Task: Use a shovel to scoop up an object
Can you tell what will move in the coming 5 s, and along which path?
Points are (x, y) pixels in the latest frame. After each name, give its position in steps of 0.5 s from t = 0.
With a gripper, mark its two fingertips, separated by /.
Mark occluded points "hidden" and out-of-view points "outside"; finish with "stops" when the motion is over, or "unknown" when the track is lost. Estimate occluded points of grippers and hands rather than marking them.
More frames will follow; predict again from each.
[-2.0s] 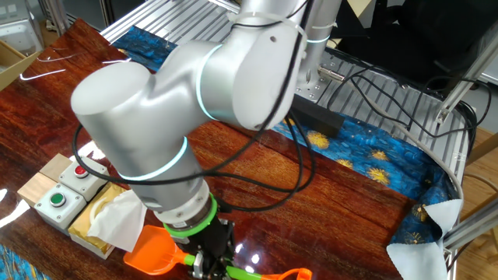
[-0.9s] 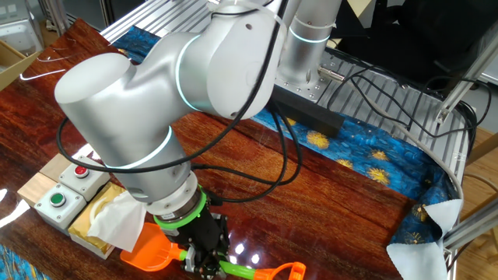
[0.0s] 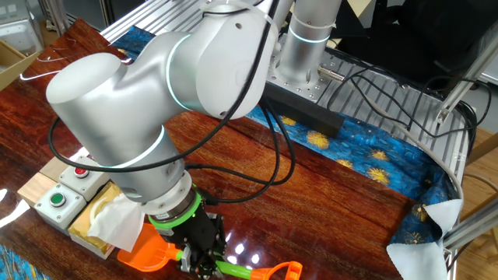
orange and green toy shovel: (206, 263) (206, 263) (207, 263) (208, 262) (209, 261) (212, 261) (207, 257) (199, 248) (188, 240) (184, 241) (188, 244)
gold tissue pack with white tissue: (104, 221) (104, 221) (104, 221) (104, 221) (104, 221) (104, 221) (104, 221) (103, 220) (97, 224) (92, 227) (92, 226)
gripper: (221, 274)/(225, 267) (221, 275)/(224, 268) (221, 274)/(225, 268) (221, 274)/(225, 267) (220, 274)/(225, 268) (223, 272)/(227, 265) (218, 267)/(222, 260) (208, 257)/(212, 251) (197, 253)/(200, 247) stops

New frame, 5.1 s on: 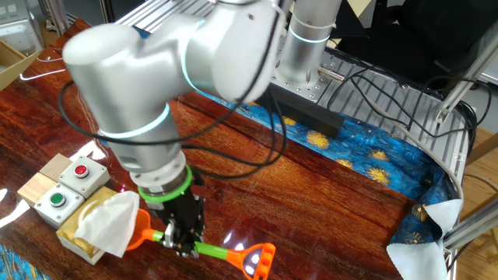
orange and green toy shovel: (189, 245) (199, 248) (216, 250) (227, 252) (241, 240) (250, 231) (250, 218) (247, 208) (247, 201) stops
gold tissue pack with white tissue: (93, 226) (100, 222) (118, 221) (128, 217) (145, 205) (156, 197) (160, 188) (159, 184) (161, 177) (163, 176) (166, 177)
gripper: (198, 256)/(201, 250) (210, 260)/(213, 254) (225, 261)/(228, 255) (238, 257)/(241, 251) (252, 251)/(255, 245) (255, 238)/(258, 232) (257, 226)/(259, 220) (255, 214)/(257, 208) (255, 212)/(257, 207) (256, 209)/(259, 204) (256, 215)/(260, 210)

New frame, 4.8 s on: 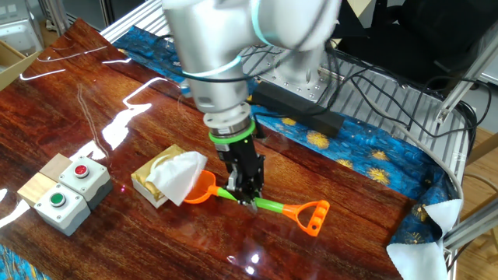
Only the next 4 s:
orange and green toy shovel: (244, 198) (247, 207) (247, 222) (245, 231) (243, 239) (236, 245) (229, 248) (226, 249) (219, 250)
gripper: (255, 209)/(258, 205) (257, 218)/(261, 214) (257, 236)/(261, 231) (254, 243)/(260, 239) (252, 253)/(257, 248) (251, 259)/(254, 253) (249, 262)/(251, 256) (249, 263)/(250, 256) (242, 263)/(243, 255)

